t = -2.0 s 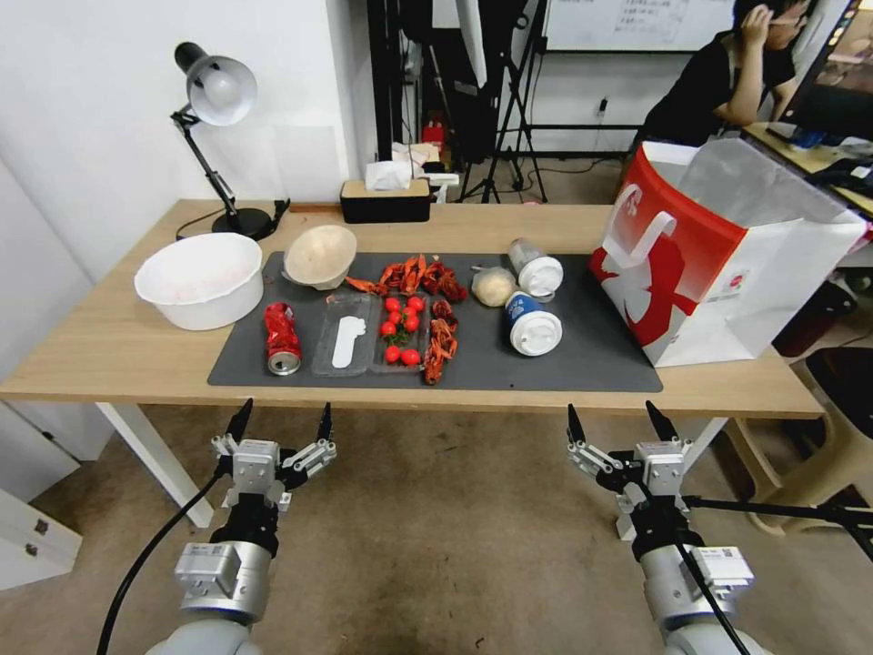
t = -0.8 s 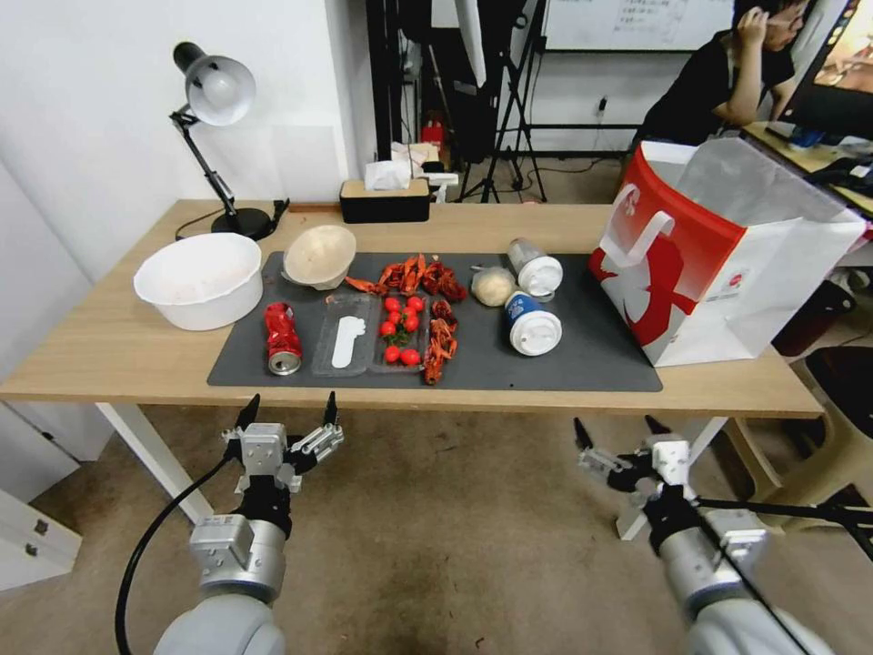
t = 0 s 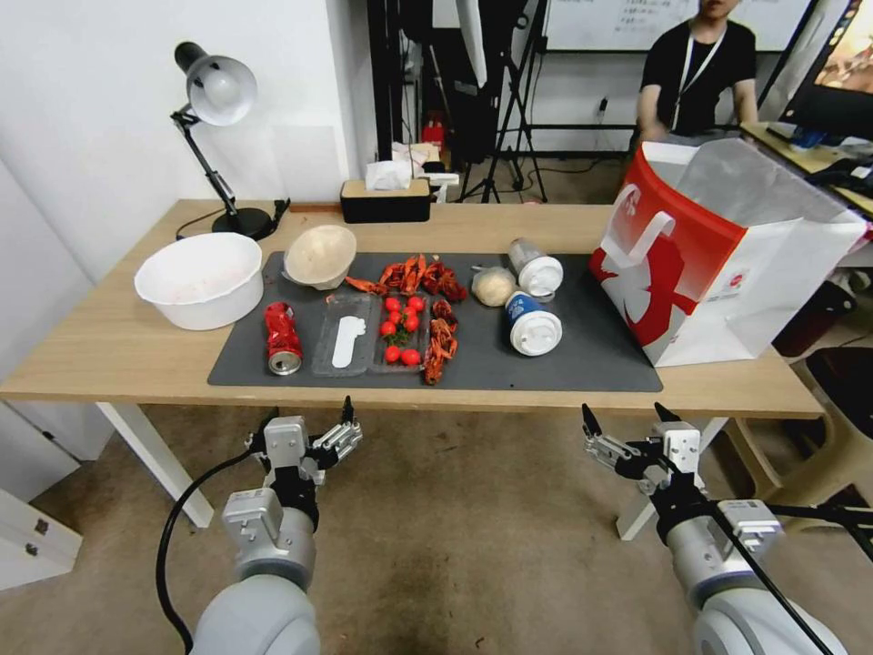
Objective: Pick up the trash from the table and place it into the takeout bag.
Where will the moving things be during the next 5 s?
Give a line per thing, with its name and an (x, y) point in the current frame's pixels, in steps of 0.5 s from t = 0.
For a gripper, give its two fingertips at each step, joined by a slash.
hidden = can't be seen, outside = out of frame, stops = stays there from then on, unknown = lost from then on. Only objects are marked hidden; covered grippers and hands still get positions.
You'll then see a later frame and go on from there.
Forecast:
blue paper cup with white lid: (532, 323) (532, 323) (532, 323) (532, 323) (532, 323) (532, 323) (534, 323) (556, 266) (641, 187) (759, 119) hidden
robot's left gripper: (297, 402)/(364, 392) (293, 407)/(361, 396) (308, 405)/(373, 398) (297, 408)/(363, 398) (291, 408)/(358, 397) (290, 408)/(356, 396) (290, 409)/(356, 397) (288, 408)/(355, 396) (284, 409)/(351, 395) stops
robot's right gripper: (666, 390)/(594, 392) (665, 363)/(593, 368) (666, 299)/(597, 303) (612, 276)/(552, 279) (579, 294)/(522, 295) (562, 311)/(509, 312) (559, 318)/(511, 318) (564, 292)/(527, 293) (718, 99)/(658, 104) (836, 94)/(768, 90) (837, 118)/(746, 114)

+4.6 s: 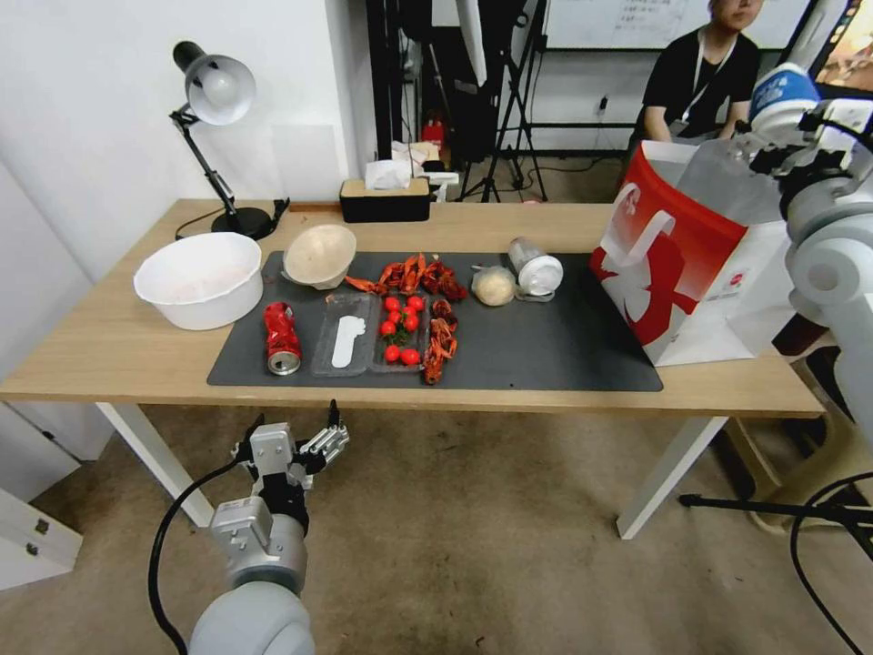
robot's right gripper: (840, 103)/(762, 98) (830, 118)/(741, 114) (709, 136)/(636, 136) (659, 270)/(593, 279) (652, 368)/(587, 371) (649, 381)/(584, 384) (643, 391)/(579, 391) (616, 352)/(556, 358) (566, 283)/(511, 289) (547, 264)/(493, 272) (533, 252)/(483, 262)

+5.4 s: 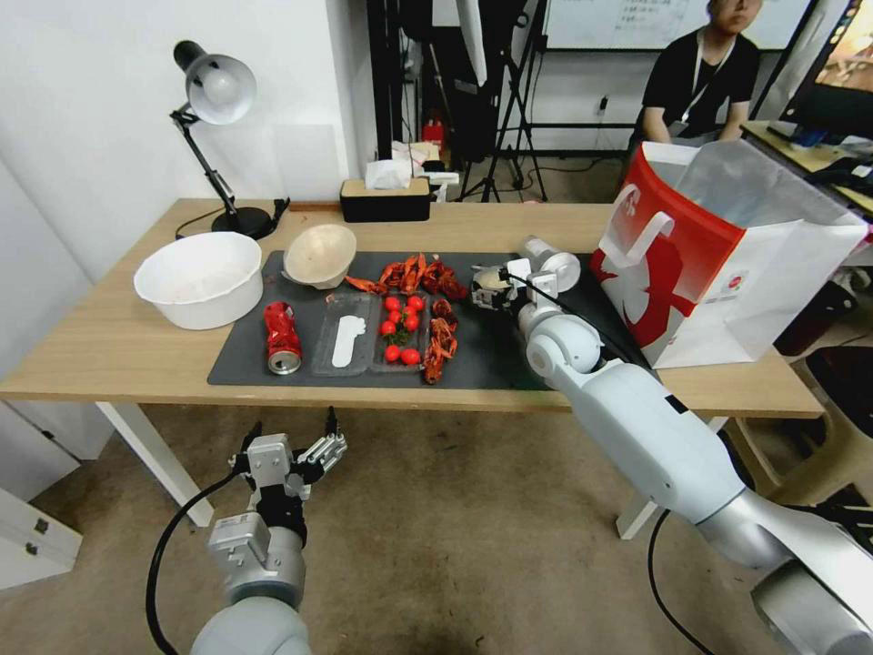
bun in plastic wrapper: (494, 285) (495, 284) (498, 280) (502, 251) (607, 147) (733, 116) (731, 176) hidden hidden hidden hidden
robot's right gripper: (531, 262)/(483, 271) (523, 265)/(490, 271) (508, 272)/(501, 273) (512, 250)/(510, 251) (623, 136)/(620, 136) (773, 97)/(768, 97) (805, 135)/(752, 130) (815, 145)/(729, 136) (790, 136)/(708, 127) (700, 144)/(624, 151) (660, 349)/(593, 351)

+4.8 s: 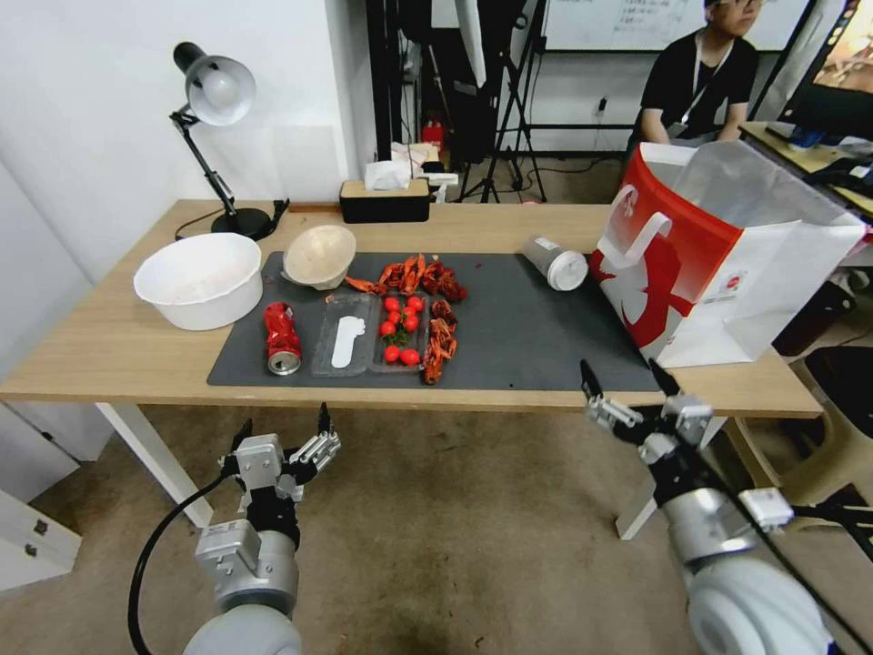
robot's right gripper: (673, 289)/(604, 294) (647, 386)/(583, 386) (633, 385)/(570, 385) (598, 331)/(536, 334) (599, 275)/(541, 283) (593, 251)/(538, 260) (598, 239)/(544, 246) (611, 240)/(557, 245) (598, 244)/(548, 249) stops

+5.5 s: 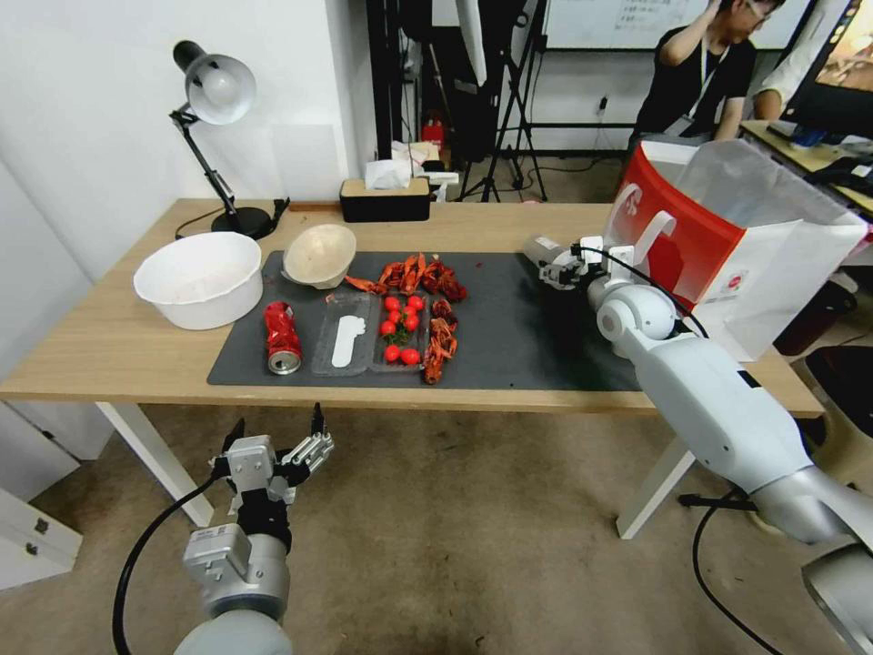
clear plastic cup with white lid: (557, 263) (557, 263) (557, 262) (550, 248) (609, 186) (668, 124) (719, 97) (734, 188) hidden hidden hidden
robot's right gripper: (600, 245)/(551, 249) (596, 250)/(548, 253) (590, 251)/(552, 253) (589, 243)/(553, 245) (583, 196)/(540, 203) (656, 84)/(598, 94) (820, 73)/(742, 74) (855, 119)/(754, 117) (751, 128)/(667, 125) (695, 244)/(618, 243) (700, 384)/(626, 376)

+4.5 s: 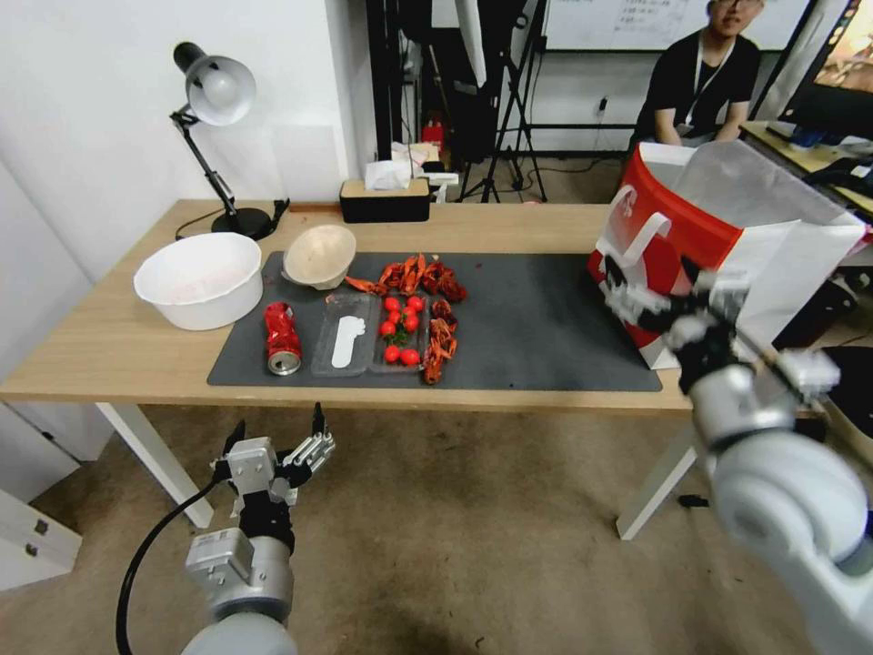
crushed red soda can: (281, 338) (281, 338) (281, 338) (281, 338) (281, 338) (281, 338) (281, 338) (274, 338) (318, 258) (362, 178) (467, 109)
robot's left gripper: (264, 415)/(335, 398) (265, 405)/(336, 391) (265, 399)/(335, 386) (264, 361)/(333, 351) (254, 322)/(318, 313) (253, 340)/(309, 327) (268, 349)/(319, 331) (280, 351)/(307, 341) (281, 316)/(308, 307) (311, 246)/(340, 240) (411, 141)/(441, 139)
robot's right gripper: (695, 244)/(618, 243) (700, 384)/(626, 376) (677, 408)/(608, 400) (677, 405)/(608, 397) (654, 396)/(586, 392) (648, 397)/(581, 394) stops

